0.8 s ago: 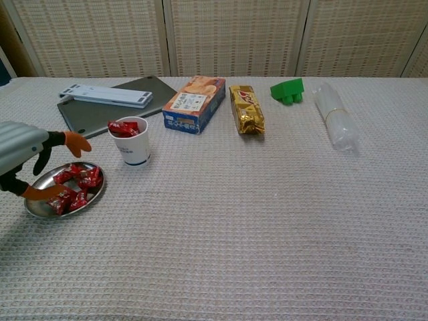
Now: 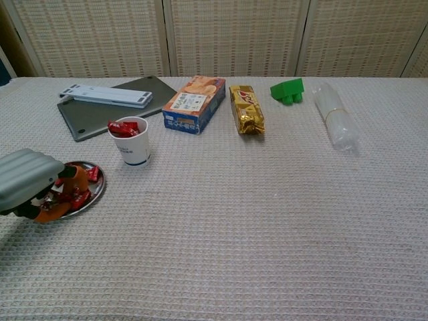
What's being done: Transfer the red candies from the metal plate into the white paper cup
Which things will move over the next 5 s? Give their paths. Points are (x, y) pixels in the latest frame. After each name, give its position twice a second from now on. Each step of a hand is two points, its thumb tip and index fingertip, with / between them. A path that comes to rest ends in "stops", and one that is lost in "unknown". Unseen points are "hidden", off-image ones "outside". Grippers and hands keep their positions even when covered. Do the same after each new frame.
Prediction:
red wrapped candy: (72, 170) (75, 167) (75, 171) (72, 172) (61, 177) (47, 187) (46, 182) (60, 161) (115, 114) (135, 113) (127, 115)
red wrapped candy: (90, 174) (89, 173) (90, 175) (89, 175) (84, 177) (77, 184) stops
red wrapped candy: (76, 190) (66, 194) (71, 189) (69, 190) (65, 193) (65, 195) (68, 193) stops
red wrapped candy: (80, 200) (76, 203) (79, 201) (77, 202) (69, 206) (64, 208) (71, 204) stops
red wrapped candy: (56, 201) (47, 203) (48, 208) (46, 207) (42, 206) stops
five-fingered robot hand: (70, 206)/(83, 191) (67, 209)/(72, 197) (70, 194)/(64, 190) (63, 192)/(57, 189) (48, 199)/(41, 196) (52, 196)/(46, 193) (57, 191)/(50, 188) (72, 170)/(66, 166) (127, 124)/(121, 120) (147, 121)/(142, 118) (139, 123)/(133, 119)

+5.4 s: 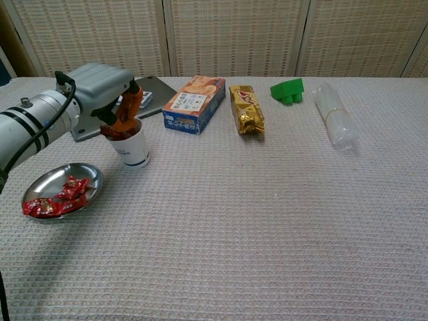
red wrapped candy: (124, 114) (176, 120) (175, 160) (175, 162) (175, 162) (175, 163) (176, 167) (174, 168) (166, 149) (138, 128) (131, 124)
red wrapped candy: (112, 131) (120, 122) (120, 123) (120, 123) (120, 123) (120, 122) (120, 123) (120, 123) hidden (120, 123) (120, 123)
five-fingered robot hand: (135, 122)/(130, 118) (137, 126)/(159, 74) (134, 124)/(157, 72) (155, 144)/(186, 90) (171, 166)/(200, 131) (168, 168)/(187, 149) (173, 170)/(182, 163) (173, 171)/(178, 166) (166, 151)/(170, 146) (138, 129)/(141, 125) (133, 124)/(146, 105)

